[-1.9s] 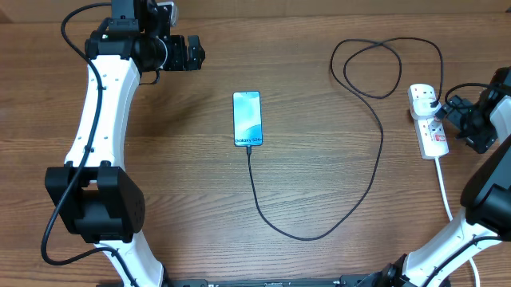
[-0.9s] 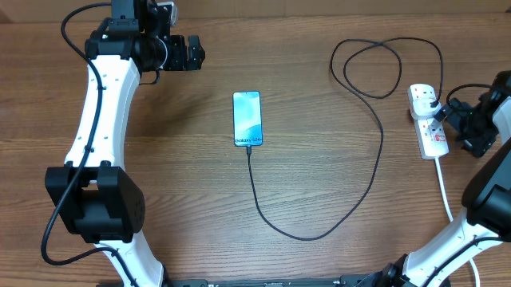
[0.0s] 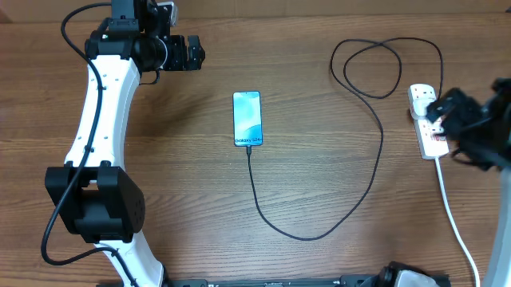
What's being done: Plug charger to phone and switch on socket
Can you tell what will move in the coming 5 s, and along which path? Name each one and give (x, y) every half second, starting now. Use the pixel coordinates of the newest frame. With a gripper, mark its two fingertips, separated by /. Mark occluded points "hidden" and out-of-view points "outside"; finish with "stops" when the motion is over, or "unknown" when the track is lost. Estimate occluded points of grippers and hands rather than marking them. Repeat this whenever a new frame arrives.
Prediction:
robot's right gripper: (428, 110)/(465, 141) (364, 136)/(401, 159) (356, 171)/(397, 188) (365, 208)/(410, 227) (356, 184)/(398, 200) (360, 169)/(401, 169) (350, 169)/(389, 160) (352, 164)/(392, 153) (355, 161)/(397, 150) (357, 163)/(398, 158) (358, 163)/(400, 158)

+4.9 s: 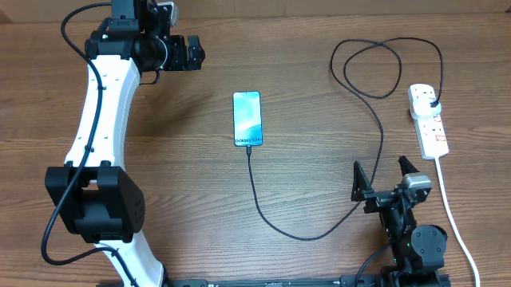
robot's left gripper: (168, 55)/(204, 53) (168, 55)/(204, 53) (168, 55)/(204, 53) (168, 55)/(204, 53) (138, 54)/(182, 53) (122, 88)/(172, 88) (123, 163)/(172, 163) (126, 165)/(174, 166) (128, 157)/(175, 159) (121, 164)/(166, 160) (121, 169)/(164, 163)

